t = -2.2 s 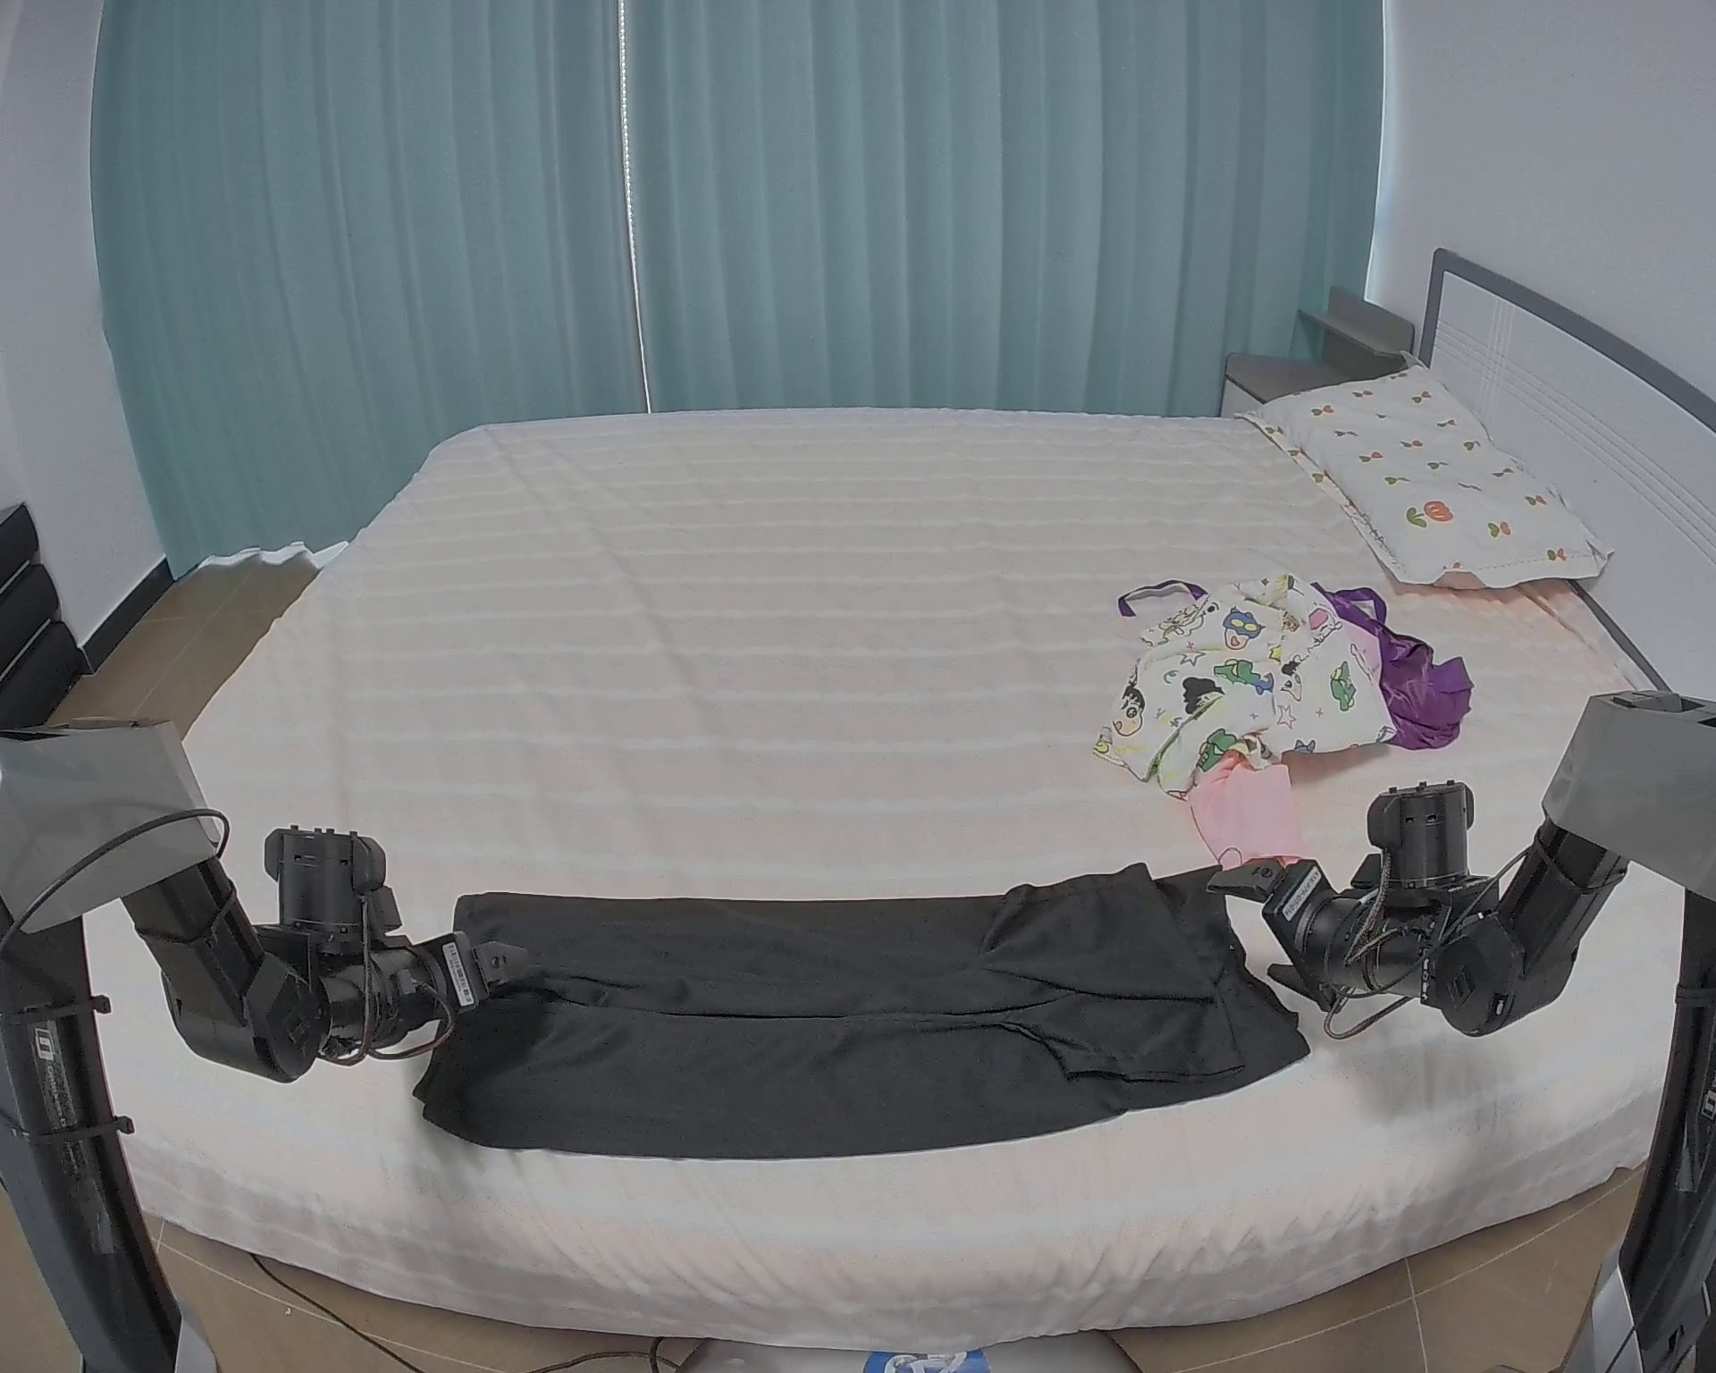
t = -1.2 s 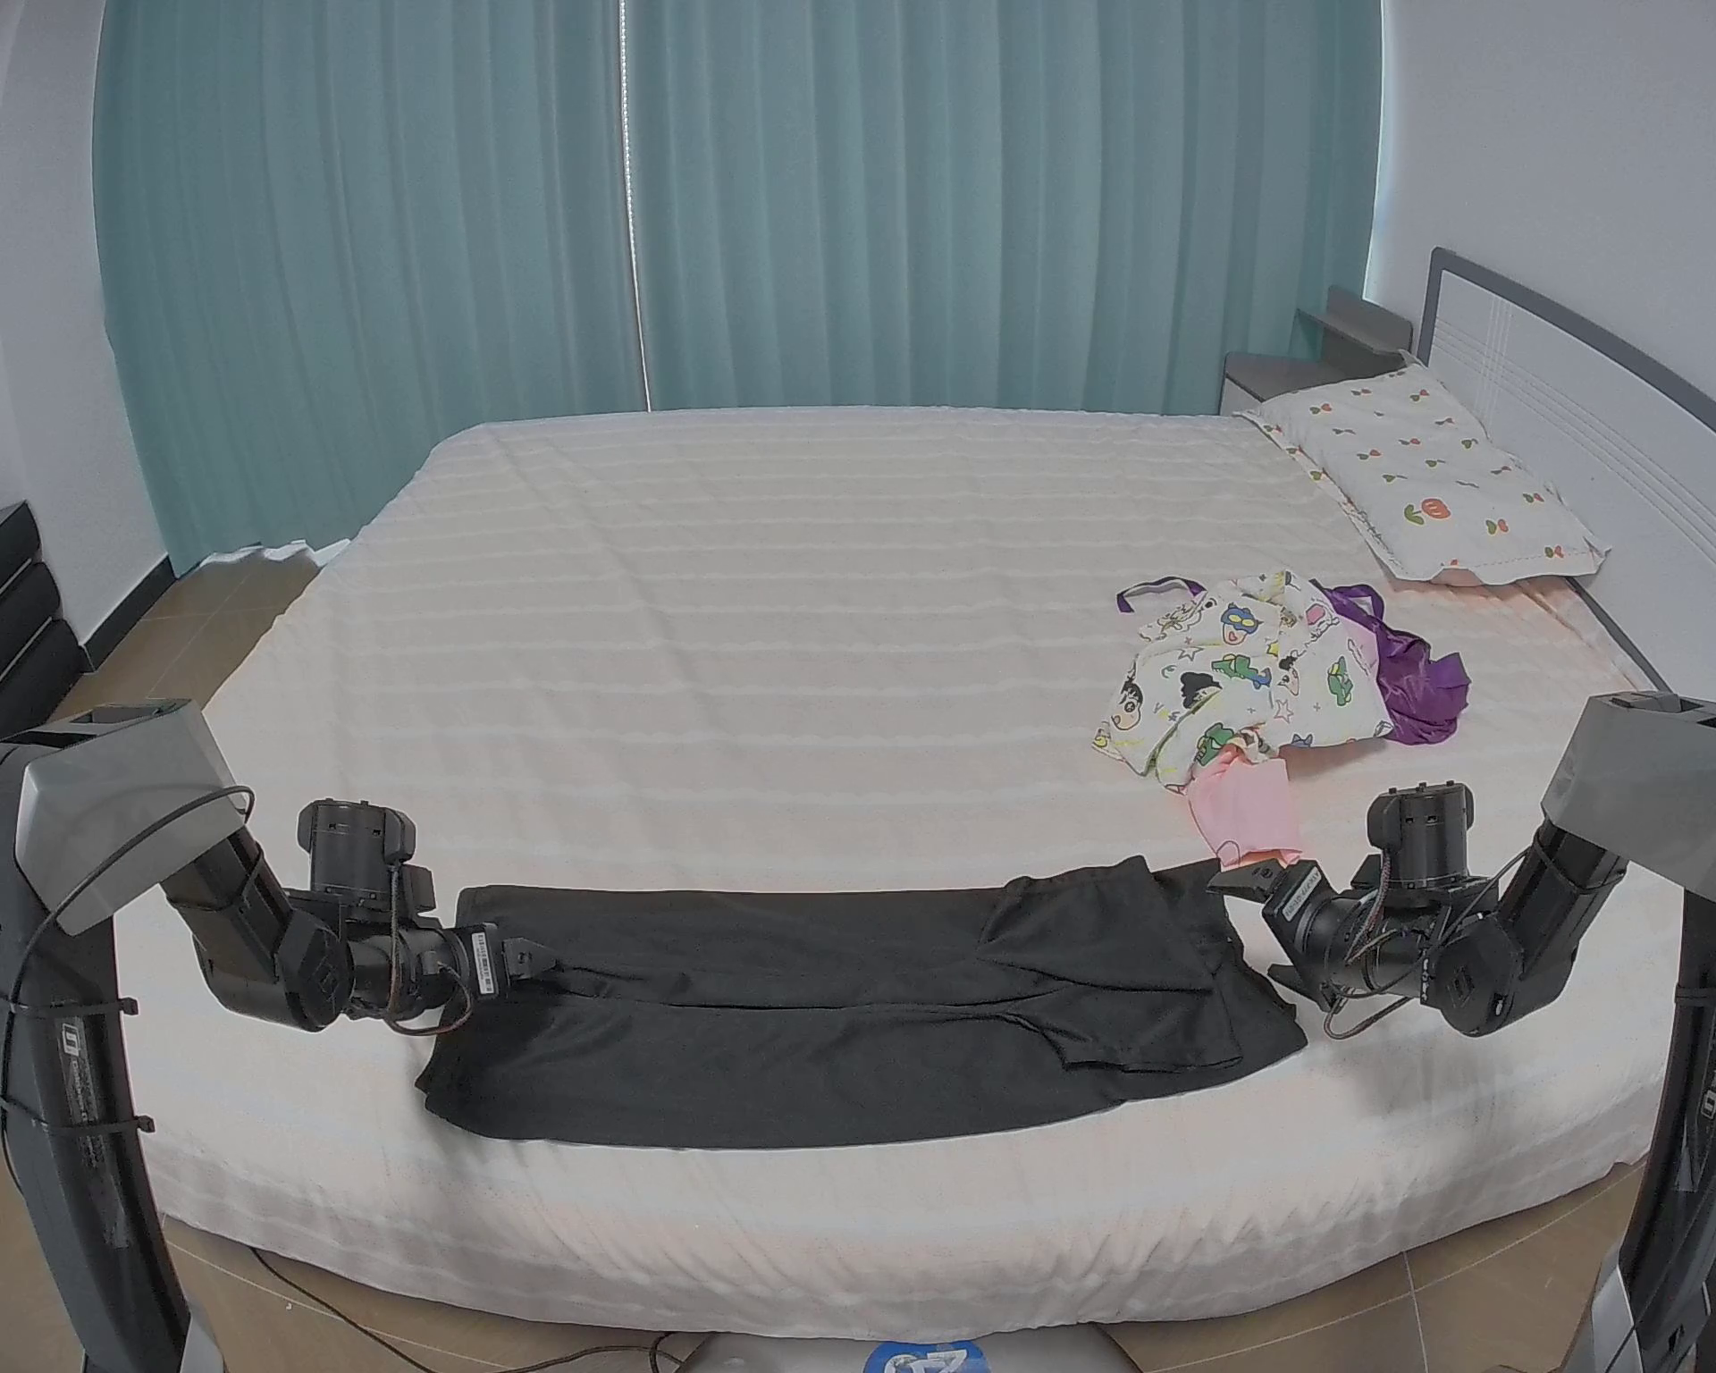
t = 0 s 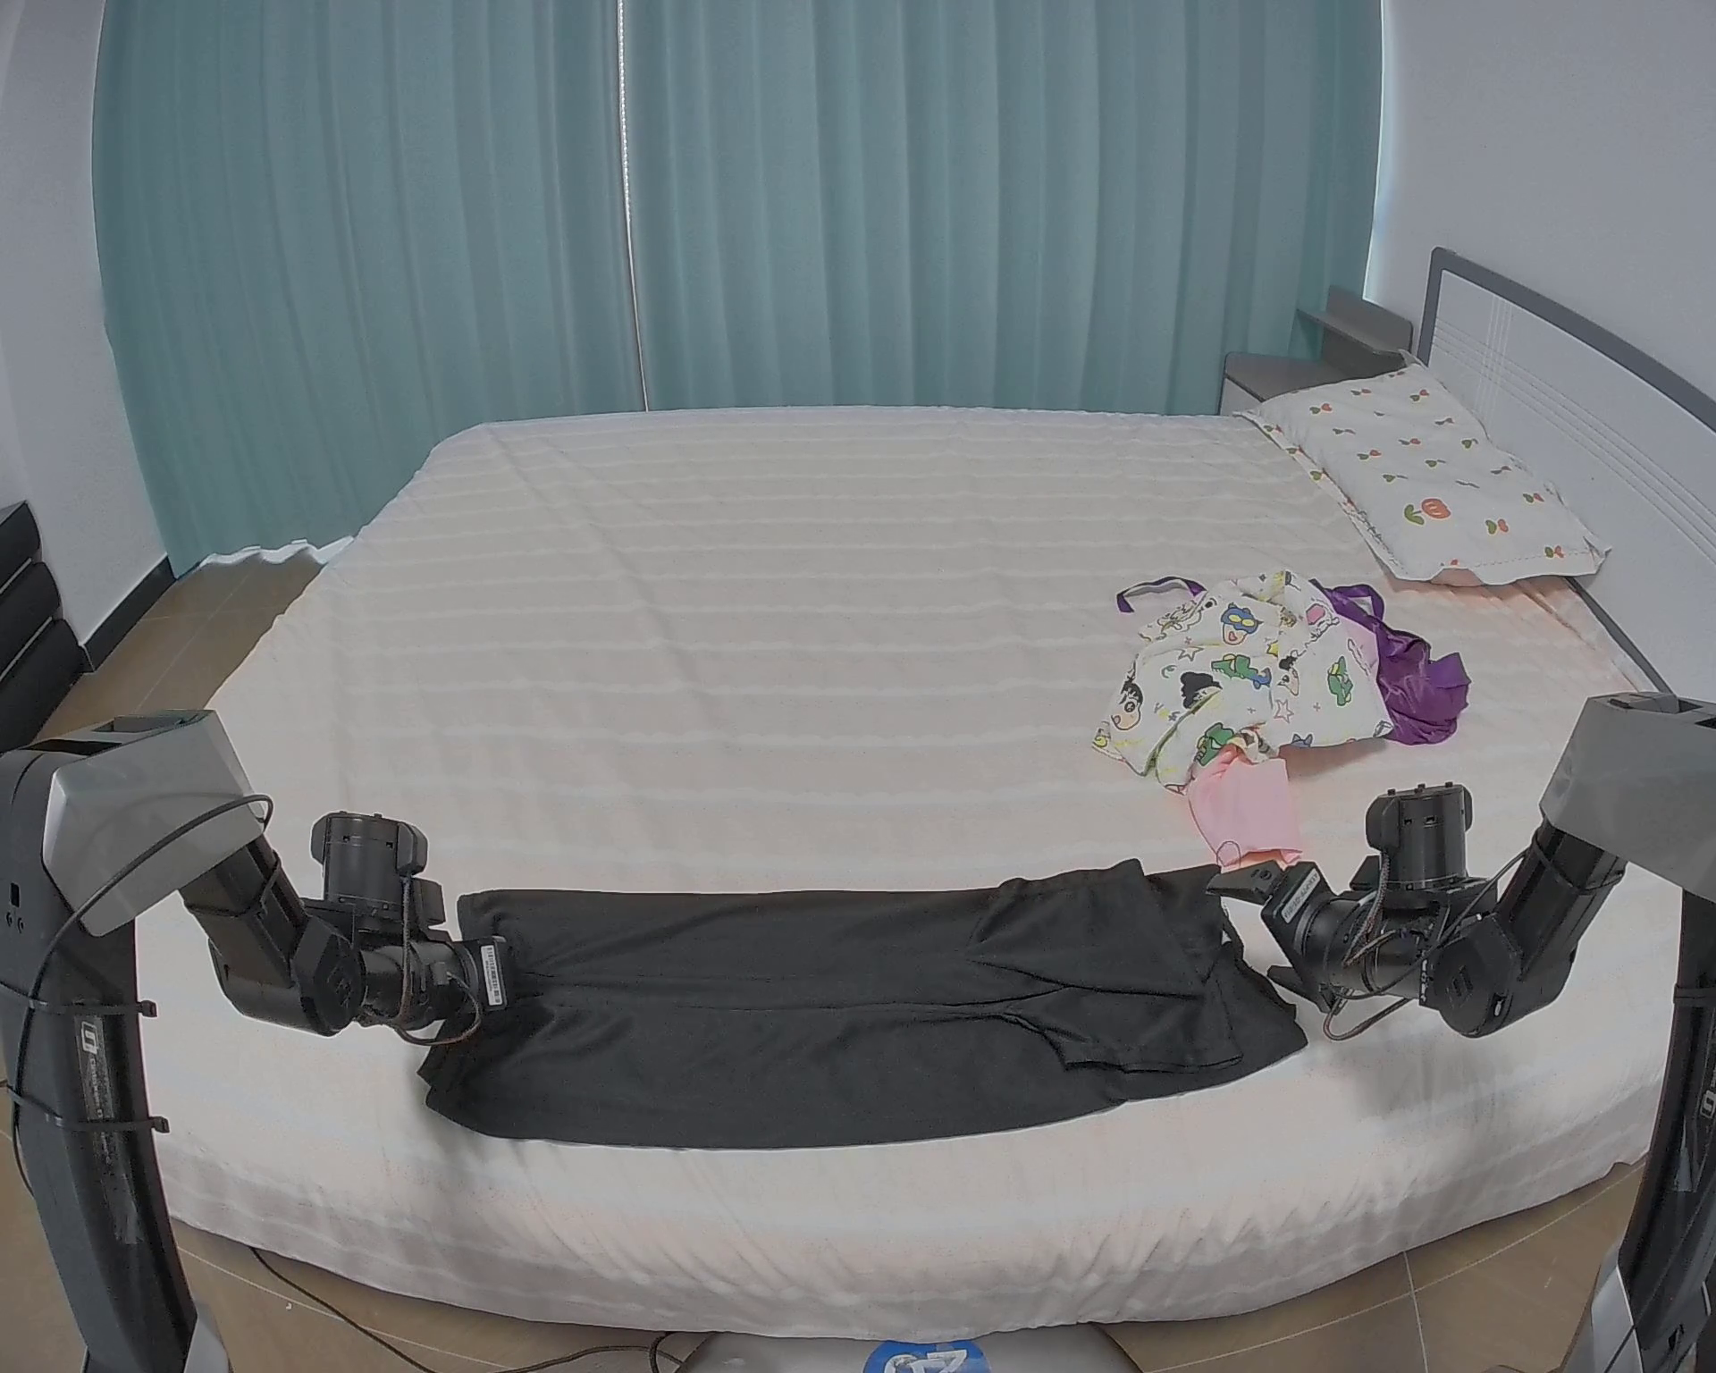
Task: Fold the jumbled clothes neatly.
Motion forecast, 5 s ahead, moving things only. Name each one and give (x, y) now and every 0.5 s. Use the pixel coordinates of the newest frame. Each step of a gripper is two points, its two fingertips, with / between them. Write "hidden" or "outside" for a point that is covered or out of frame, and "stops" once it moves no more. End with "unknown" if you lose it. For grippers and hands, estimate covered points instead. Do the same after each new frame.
black T-shirt: (863, 1011) (845, 1014) (796, 1017) (717, 1020) (707, 1022) (732, 1023) (756, 1024) (737, 1023) (707, 1022) (660, 1023) (614, 1025)
robot's left gripper: (497, 980)/(505, 979) (450, 965)/(457, 963) (389, 945)/(396, 942) (295, 914)/(302, 911) (361, 913)/(368, 910) (497, 920)/(506, 918) (582, 908)/(591, 905) (617, 918)/(626, 915) (657, 930)/(668, 927) (720, 920)/(731, 918) (709, 930)/(765, 908)

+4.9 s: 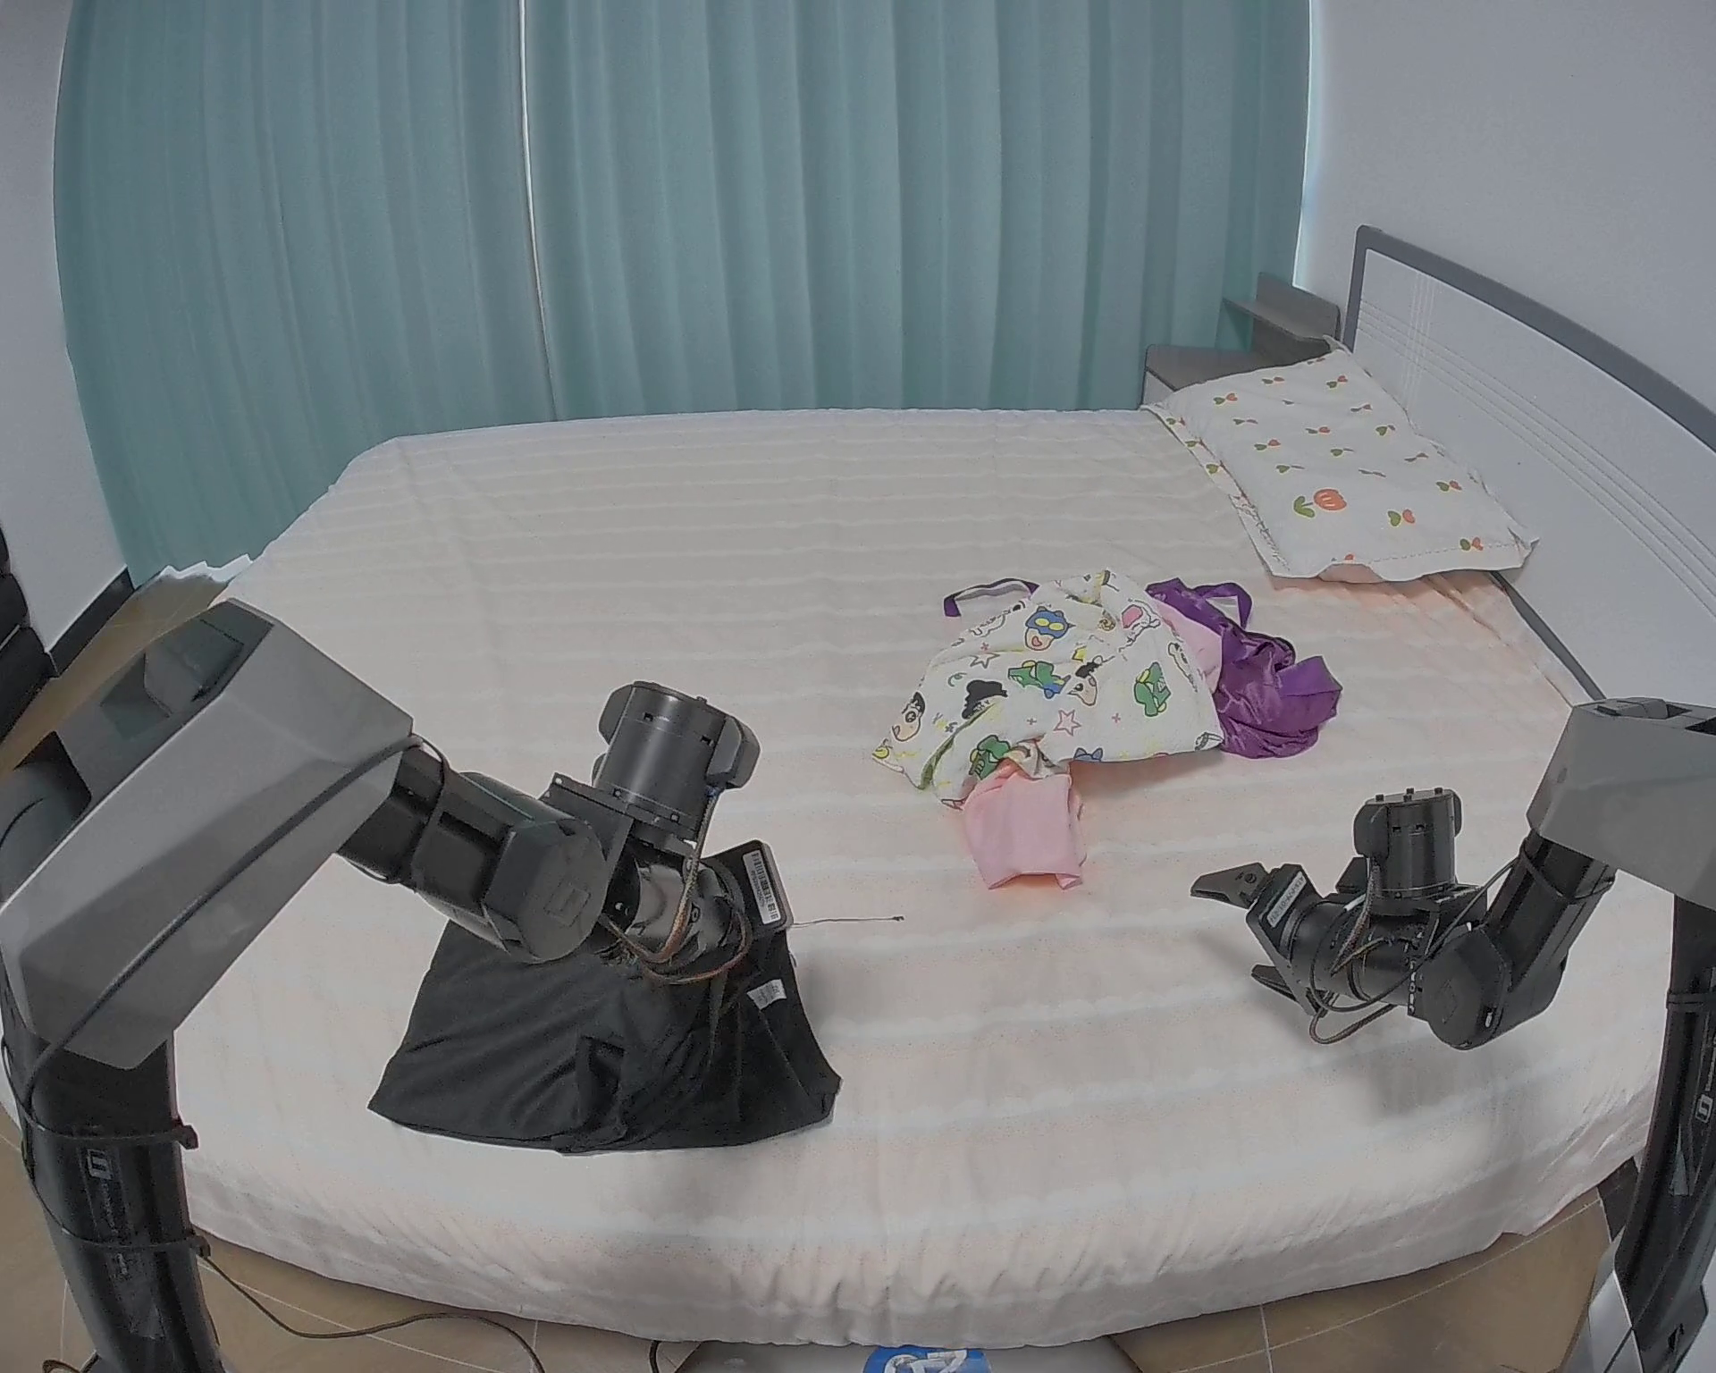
black T-shirt: (614, 1024) (616, 1028) (619, 1019) (622, 1000) (625, 981) (656, 975) (726, 979) (825, 986) (904, 993) stops
robot's left gripper: (727, 921)/(748, 914) (708, 920)/(825, 847) (613, 968)/(723, 885) (571, 1033)/(664, 941) (559, 1056)/(648, 964) (535, 1043)/(614, 945) (513, 1016)/(580, 912) (498, 1005)/(562, 899) stops
robot's right gripper: (1200, 882)/(1257, 964) (1200, 884)/(1257, 965) (1196, 887)/(1253, 968) (1191, 890)/(1249, 971) (1170, 896)/(1231, 976) (1151, 898)/(1214, 977) (1057, 914)/(1133, 985) (972, 986)/(1076, 1017) (961, 1021)/(1071, 1030) (1034, 1025)/(1040, 1026) (1063, 992)/(1069, 991)

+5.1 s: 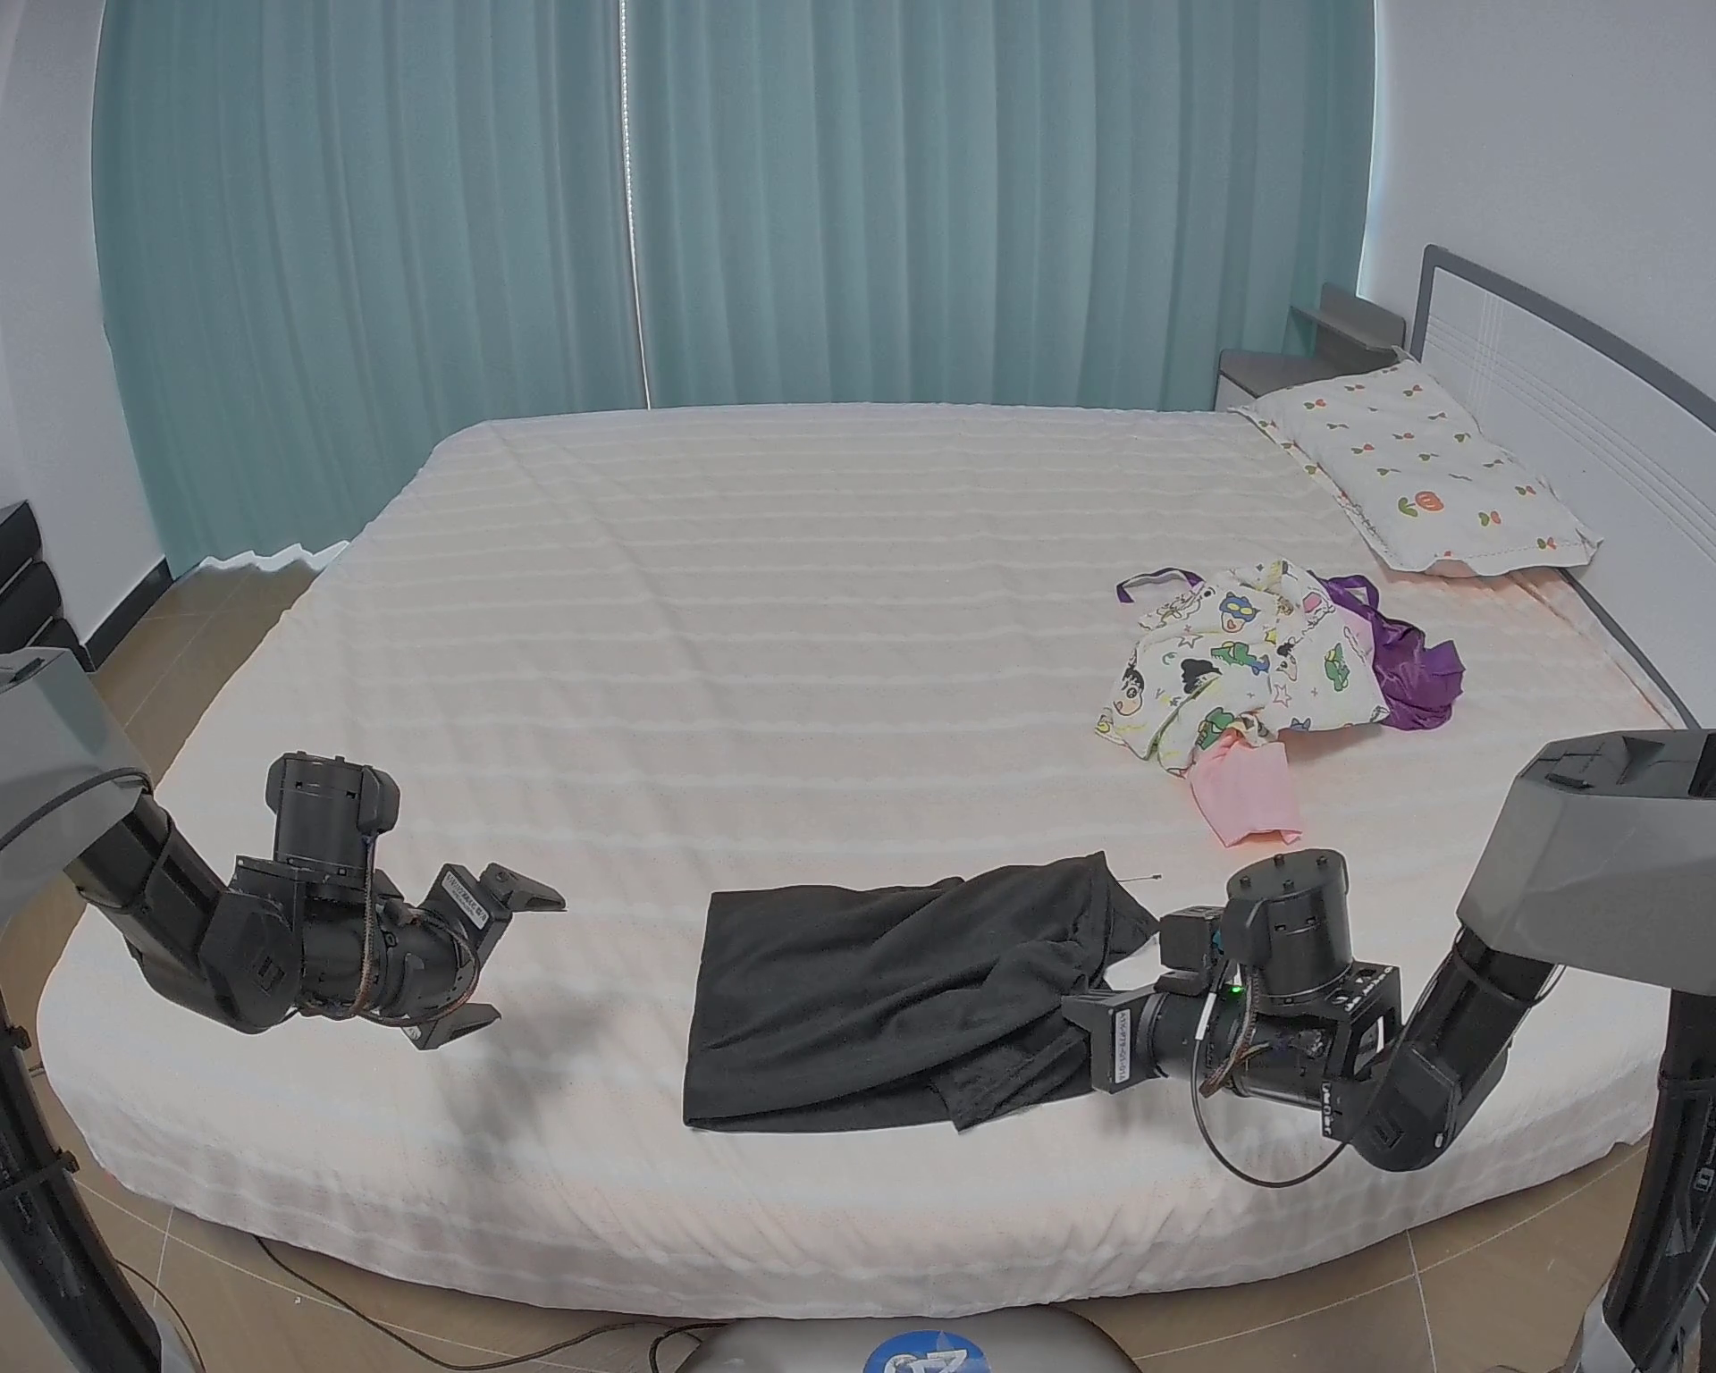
black T-shirt: (912, 998) (918, 998) (919, 998) (920, 1003) (921, 1035) (922, 1059) (929, 1051) stops
robot's left gripper: (498, 1008)/(562, 903) (499, 1009)/(563, 904) (500, 1011)/(565, 906) (507, 1020)/(572, 916) (510, 1025)/(576, 921) (511, 1031)/(577, 928) stops
robot's right gripper: (1074, 995)/(1080, 993) (1103, 948)/(1109, 944) (1084, 1051)/(1178, 984) (1077, 920)/(1171, 935) (1054, 881)/(1143, 918) (1062, 893)/(1106, 914) (1107, 860)/(1111, 863) (1109, 857)/(1119, 866) (1105, 895)/(1185, 948) (1076, 1018)/(1161, 1049) (1162, 1068)/(1167, 1070)

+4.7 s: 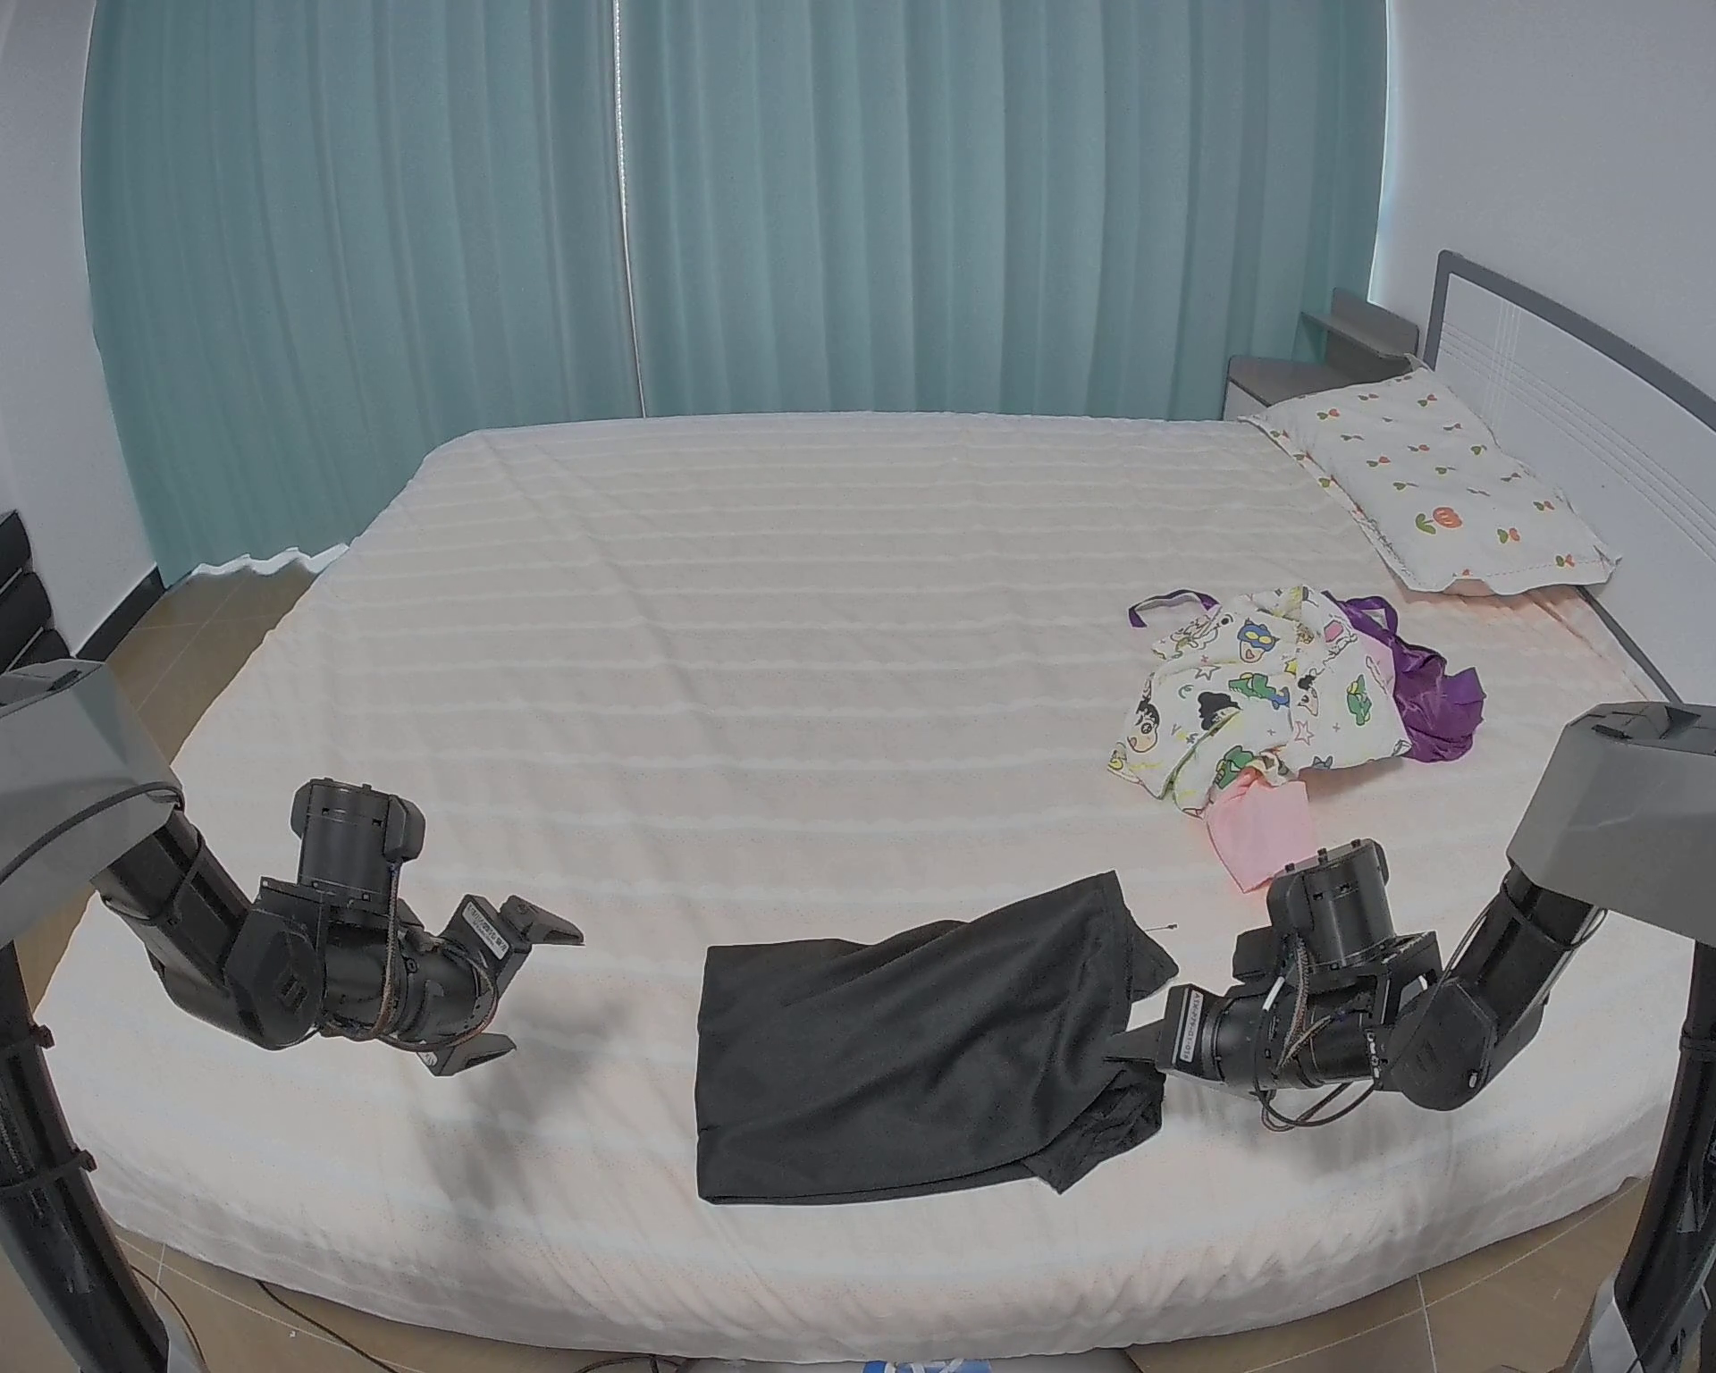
robot's right gripper: (1121, 1044)/(1142, 1052) (1175, 1091)/(1180, 1093) (1190, 1123)/(1195, 1124) (1142, 1036)/(1238, 1061) (1088, 854)/(1172, 907) (1099, 886)/(1120, 900) (1143, 876)/(1147, 880) (1123, 883)/(1198, 947) (1124, 1049)/(1215, 1088) (1181, 1131)/(1186, 1132) (1177, 1153)/(1230, 1163)

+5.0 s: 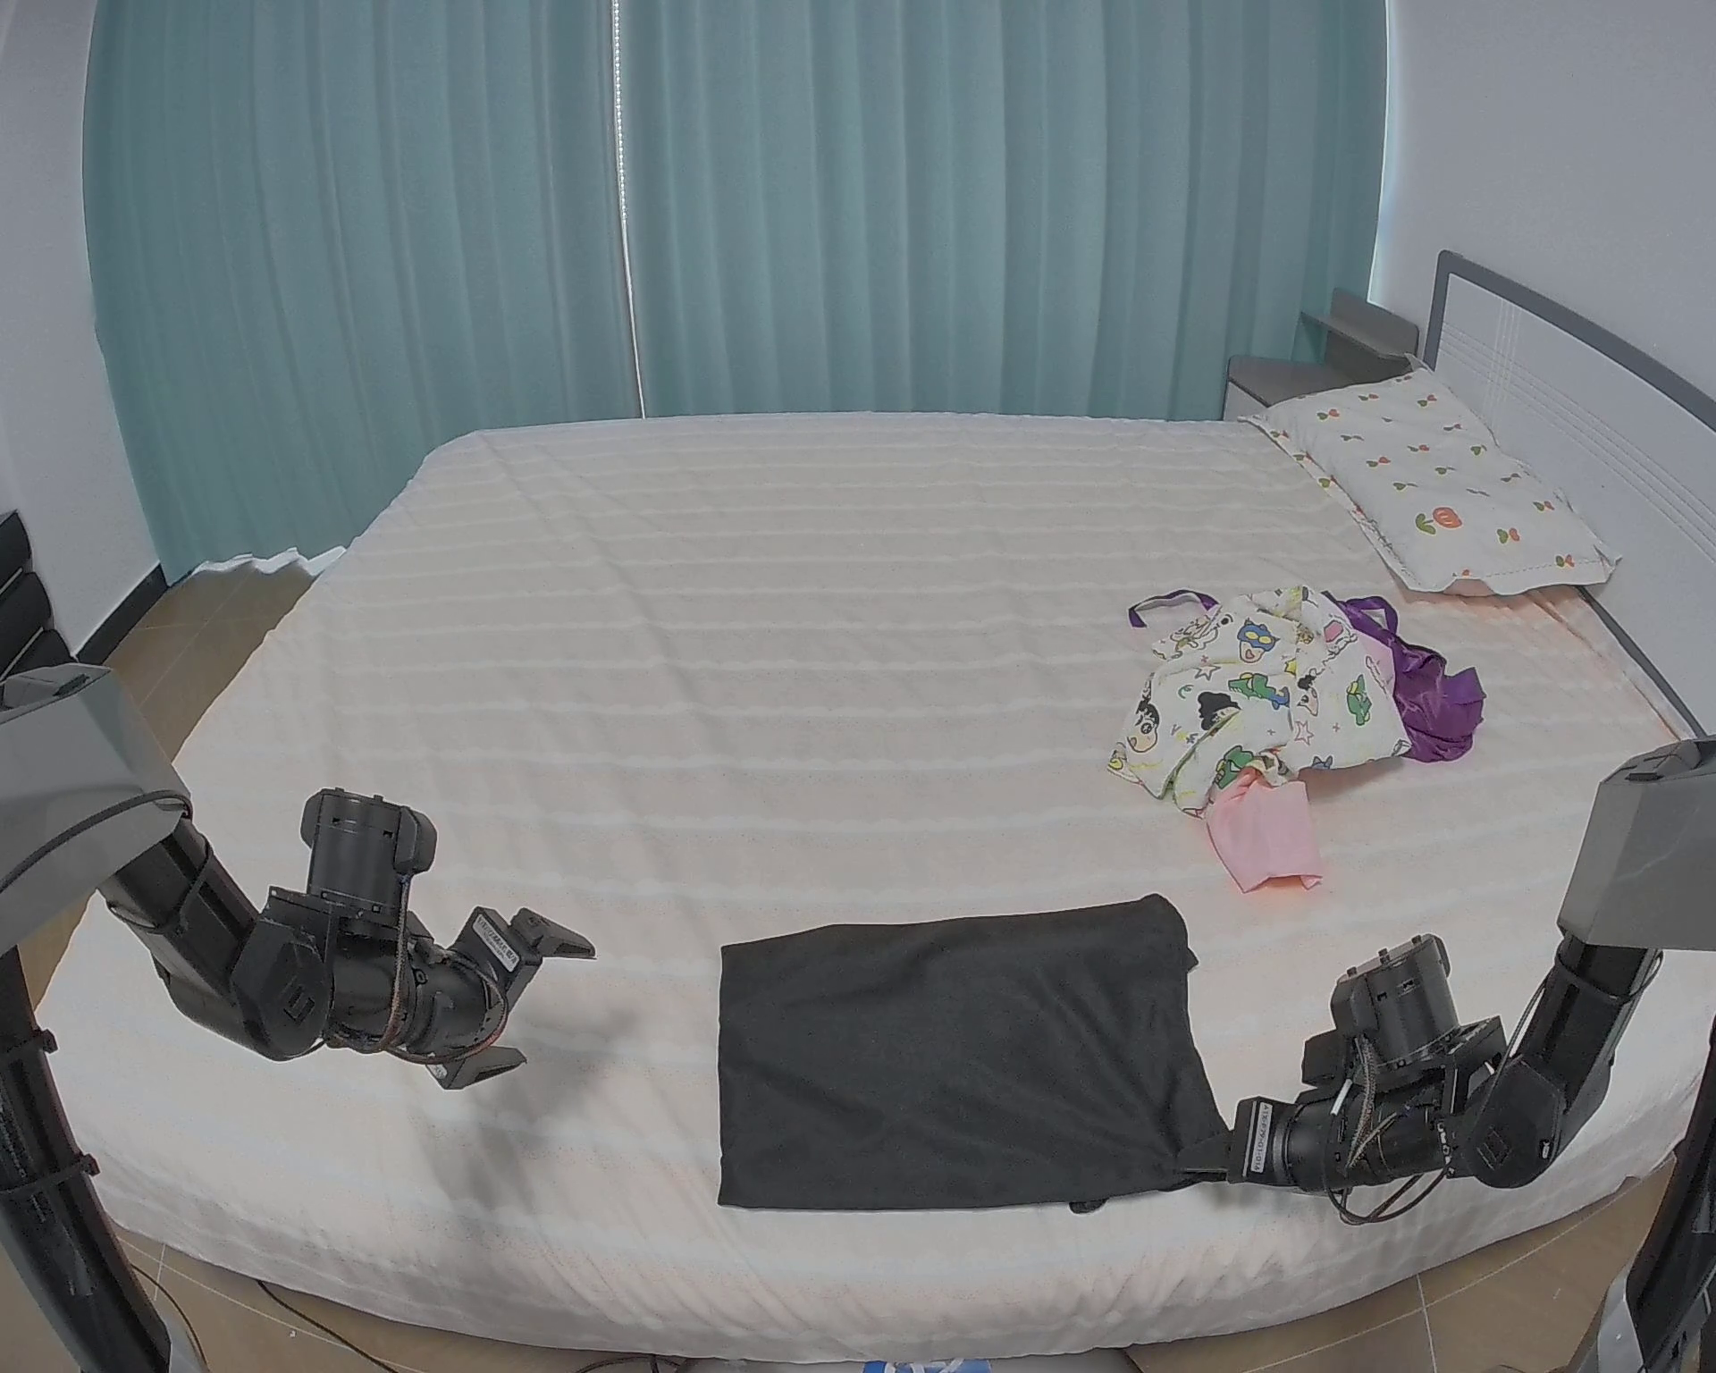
black T-shirt: (965, 1059) (965, 1059) (965, 1059) (965, 1059) (965, 1059) (949, 1062) (934, 1064) (901, 1068) (865, 1073) (828, 1078) (828, 1057)
robot's left gripper: (525, 1053)/(592, 951) (578, 1065)/(665, 977) (639, 1034)/(751, 995) (707, 1033)/(823, 1013) (743, 1035)/(859, 1018) (778, 1047)/(791, 1045) (746, 1037)/(760, 1036) (696, 1034)/(710, 1032) (643, 1036)/(657, 1033) stops
robot's right gripper: (1177, 1153)/(1230, 1163) (1174, 1096)/(1262, 1134) (1176, 1084)/(1260, 1123) (1172, 1099)/(1254, 1140) stops

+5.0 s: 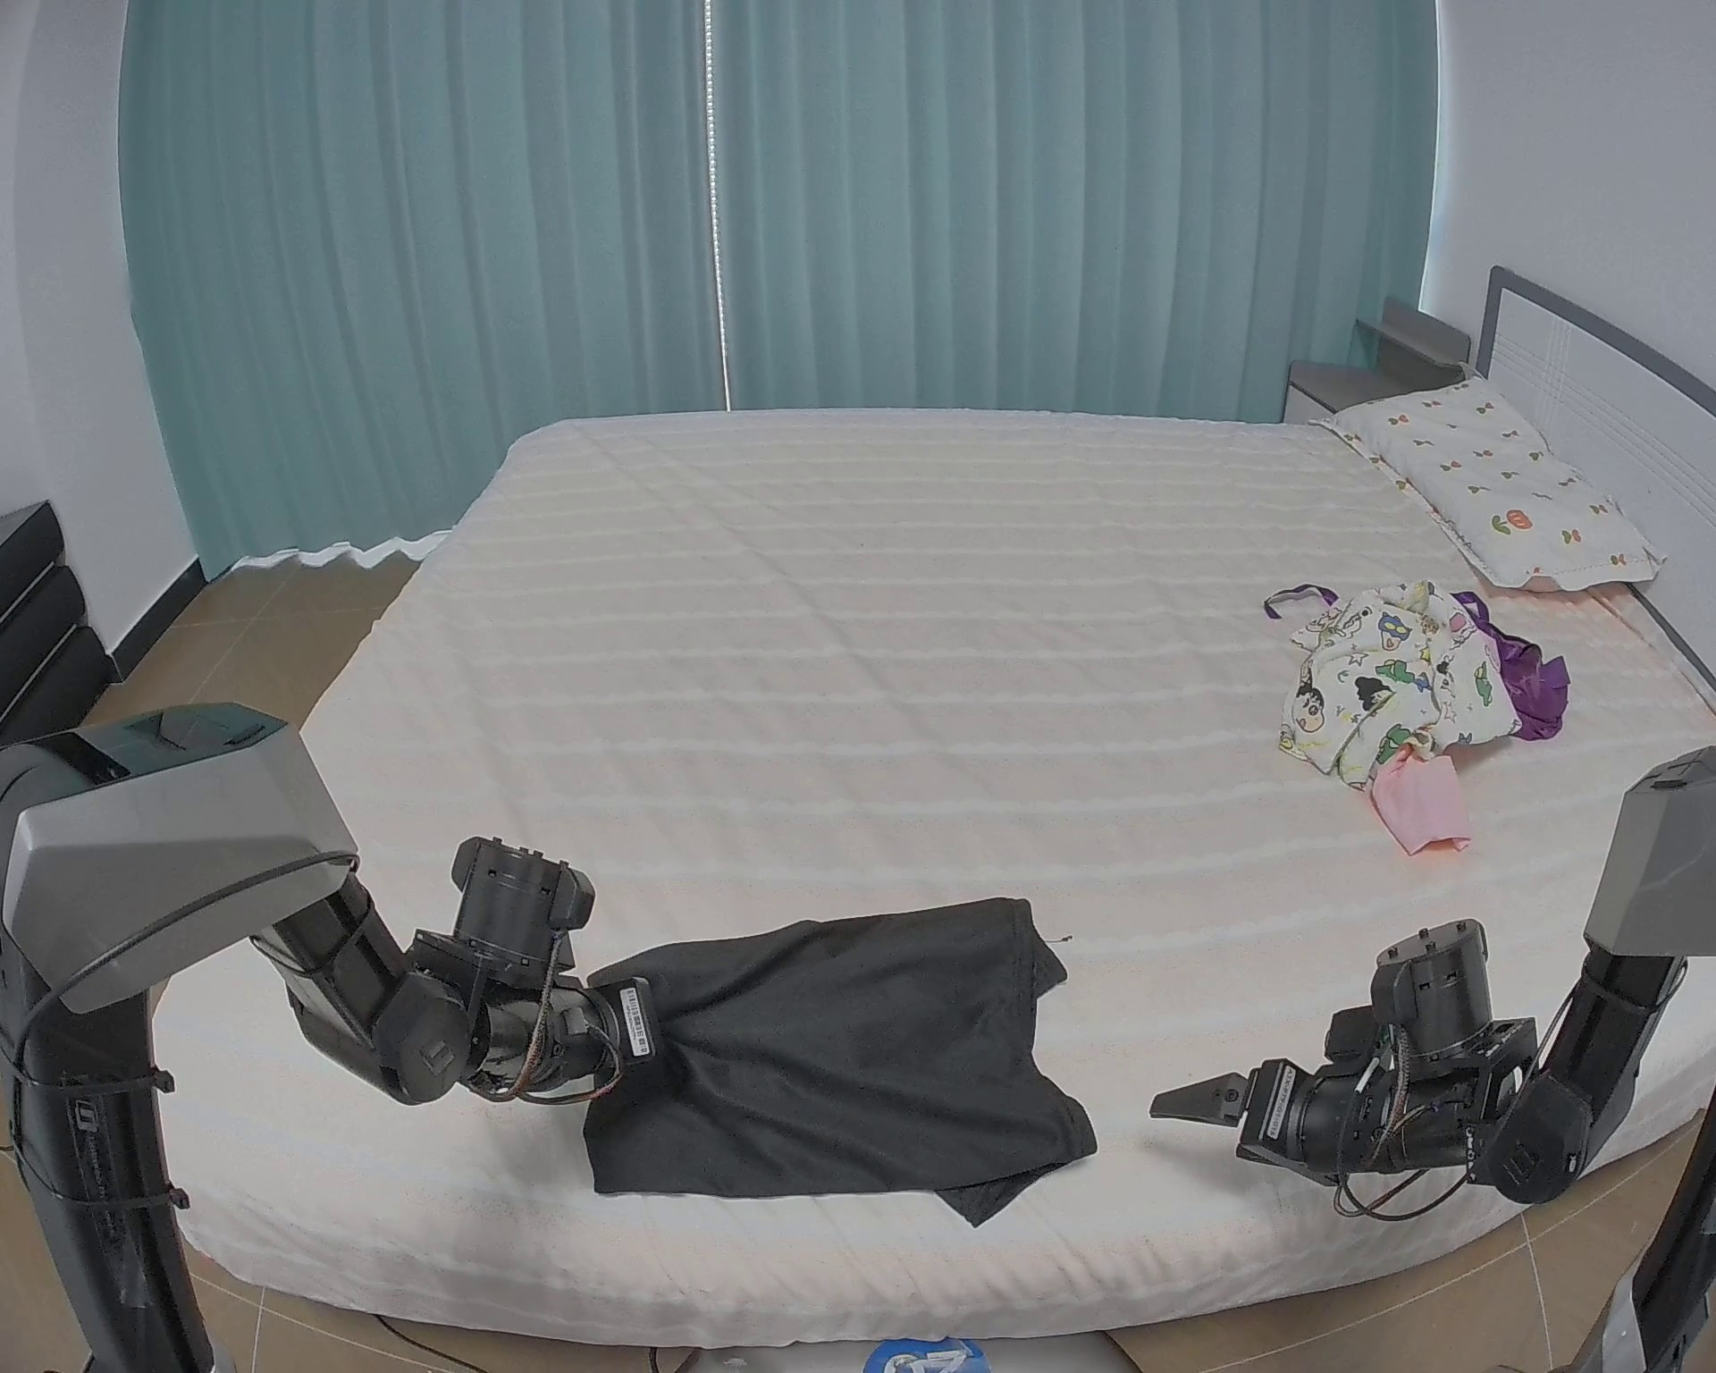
black T-shirt: (828, 1057) (810, 1054) (804, 1054) (791, 1051) stops
robot's left gripper: (631, 1033)/(644, 1030) (611, 1020)/(624, 1017) (609, 1015)/(621, 1012) (597, 1013)/(610, 1010) (595, 1013)/(607, 1009) (542, 1001)/(644, 957) (523, 976)/(620, 926) (583, 936)/(589, 932) (562, 920)/(567, 916) (553, 980)/(628, 912) (575, 982)/(630, 940)
robot's right gripper: (1158, 1100)/(1241, 1143) (1158, 1103)/(1242, 1145) (1158, 1104)/(1241, 1146) (1158, 1104)/(1241, 1146) (1157, 1105)/(1241, 1147) (1157, 1102)/(1240, 1145) (1156, 1103)/(1239, 1146) (1129, 1064)/(1207, 1120) (980, 1071)/(1080, 1107) (963, 1090)/(1066, 1119) (939, 1095)/(1044, 1123)

